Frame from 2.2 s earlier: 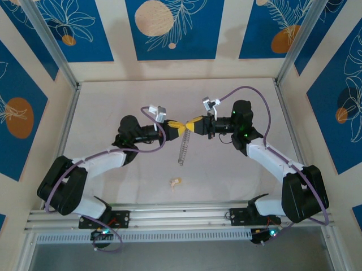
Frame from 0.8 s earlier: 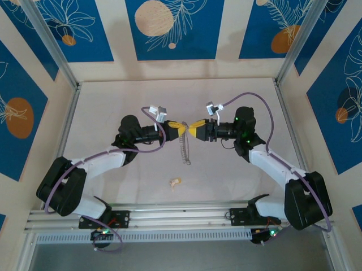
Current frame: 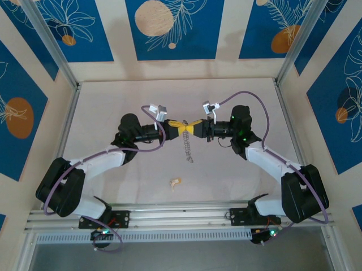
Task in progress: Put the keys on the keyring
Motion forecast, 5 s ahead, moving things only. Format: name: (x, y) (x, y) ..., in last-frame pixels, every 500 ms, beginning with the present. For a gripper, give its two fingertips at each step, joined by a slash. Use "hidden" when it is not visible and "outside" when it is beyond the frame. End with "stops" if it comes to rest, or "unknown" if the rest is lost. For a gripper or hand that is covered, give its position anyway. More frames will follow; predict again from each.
keyring with coiled cord: (187, 141) (184, 143) (183, 137) (185, 136) (185, 137) (184, 138) (183, 139) (185, 138) (186, 137) (183, 136) (181, 136)
robot's left gripper: (185, 127)/(185, 128) (183, 127)/(184, 130) (180, 123)/(183, 131) (180, 123)/(182, 130) (181, 122)/(183, 129) (183, 122)/(184, 128) (183, 122)/(184, 127) (184, 125)/(184, 125) (184, 125)/(184, 125) (180, 122)/(180, 122) (177, 122)/(177, 123)
robot's right gripper: (186, 128)/(186, 128) (185, 127)/(185, 127) (185, 125)/(185, 125) (188, 124)/(188, 124) (188, 125)/(188, 125) (186, 126)/(186, 126) (185, 127)/(185, 127) (185, 126)/(185, 126) (192, 125)/(193, 121) (204, 136)/(206, 133) (204, 140)/(206, 138)

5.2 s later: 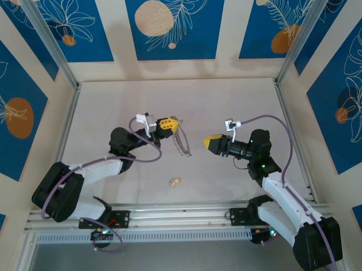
keyring with coiled cord: (180, 136) (180, 137) (181, 138) (186, 139) (190, 138) (188, 137) (188, 138) (188, 139) (188, 139) (190, 134) (191, 130)
robot's left gripper: (178, 123)/(178, 123) (178, 123)/(178, 124) (181, 126)/(181, 126) (185, 123)/(185, 123) (189, 125)/(189, 125) (188, 124)/(188, 124) (189, 124)/(189, 125) (189, 124)/(189, 124) (189, 124)/(189, 124) (187, 117)/(189, 123) (184, 111)/(185, 117)
robot's right gripper: (204, 140)/(206, 138) (203, 140)/(206, 138) (202, 135)/(204, 133) (197, 124)/(199, 122) (192, 125)/(192, 123) (192, 124)/(192, 121) (192, 124)/(192, 122) (191, 123)/(191, 123) (189, 124)/(190, 124) (192, 121)/(192, 121) (194, 114)/(194, 114)

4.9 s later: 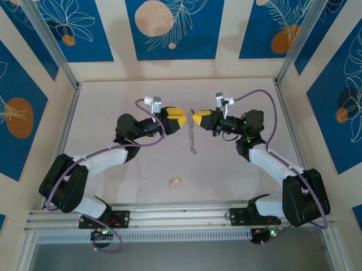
keyring with coiled cord: (192, 130) (189, 130) (187, 130) (185, 128) (186, 129) (186, 129) (185, 129) (185, 129) (183, 129) (169, 128) (164, 124)
robot's left gripper: (184, 112)/(185, 117) (184, 110)/(185, 115) (185, 111)/(185, 114) (185, 113)/(186, 114) (187, 114)/(187, 114) (187, 114)/(187, 114) (181, 118)/(181, 118) (181, 117)/(181, 117) (175, 117)/(175, 117) (165, 113)/(165, 113) (155, 110)/(155, 110)
robot's right gripper: (193, 116)/(193, 116) (189, 114)/(189, 114) (189, 113)/(189, 113) (188, 113)/(188, 112) (188, 112)/(188, 112) (196, 111)/(197, 106) (212, 125)/(216, 123) (211, 137)/(215, 137) (197, 162)/(203, 163) (184, 171)/(191, 172) (172, 176)/(178, 176)

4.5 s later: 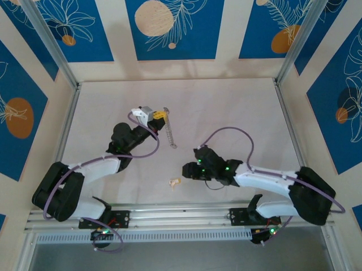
keyring with coiled cord: (169, 128) (164, 124) (159, 120) (163, 120) (166, 123) (168, 125) (171, 128) (173, 131) (176, 134) stops
key with yellow tag: (175, 183) (175, 183) (175, 183) (174, 183) (186, 171) (198, 159) (205, 152) (202, 155) (200, 157) stops
robot's left gripper: (165, 113)/(165, 113) (155, 110)/(155, 110) (151, 108)/(152, 108) (151, 107)/(151, 107) (153, 108)/(153, 108) (158, 111)/(158, 111) (173, 119)/(173, 119) (180, 121)/(180, 122) (178, 125)/(178, 125) (175, 125)/(175, 125) (175, 126)/(175, 126)
robot's right gripper: (184, 171)/(191, 172) (172, 176)/(177, 176) (170, 179)/(174, 179) (170, 180)/(172, 180) (176, 174)/(176, 174) (199, 154)/(199, 154) (209, 136)/(209, 136) (210, 133)/(210, 134) (203, 145)/(206, 147) (199, 154)/(203, 155) (198, 153)/(201, 154)

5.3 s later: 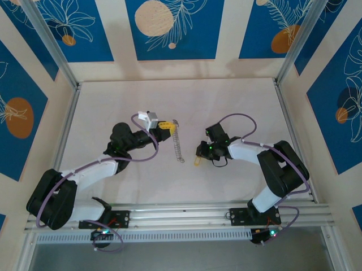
keyring with coiled cord: (177, 140) (175, 137) (176, 138) (180, 140) (185, 142) (189, 143) (190, 144) (189, 144) (189, 144) (189, 142) (190, 139)
key with yellow tag: (198, 159) (197, 159) (199, 156) (199, 149) (199, 142) (197, 136) (193, 135) (193, 134) (193, 132) stops
robot's left gripper: (175, 126)/(175, 126) (175, 126)/(175, 126) (175, 126)/(175, 126) (177, 126)/(177, 127) (185, 127)/(185, 127) (189, 129)/(189, 129) stops
robot's right gripper: (198, 153)/(201, 154) (199, 153)/(200, 154) (200, 150)/(200, 150) (206, 126)/(207, 126) (204, 125)/(204, 125) (197, 130)/(197, 130) (193, 129)/(193, 129) (193, 127)/(193, 126) stops

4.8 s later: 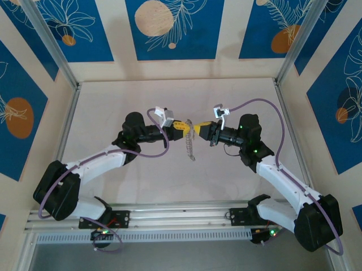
keyring with coiled cord: (190, 139) (190, 138) (190, 137) (192, 135) (191, 132) (188, 129) (188, 127) (191, 125) (190, 121) (188, 120) (186, 121)
key with yellow tag: (192, 132) (193, 130) (194, 128) (194, 125) (193, 123) (192, 121) (192, 119) (194, 115) (194, 112) (192, 112) (188, 113)
robot's left gripper: (190, 128)/(190, 129) (190, 125)/(190, 125) (189, 119)/(189, 120) (190, 118)/(190, 118) (190, 114)/(190, 114) (190, 112)/(190, 112) (189, 111)/(189, 111) (182, 96)/(182, 97) (180, 88)/(180, 88) (180, 100)/(181, 101) (182, 103)/(182, 104)
robot's right gripper: (195, 126)/(195, 126) (195, 124)/(195, 124) (196, 126)/(199, 125) (205, 120)/(207, 118) (197, 114)/(199, 112) (192, 113)/(193, 113) (192, 112)/(192, 112) (198, 107)/(198, 106) (195, 104)/(195, 104) (187, 106)/(187, 105) (186, 105)/(186, 105)

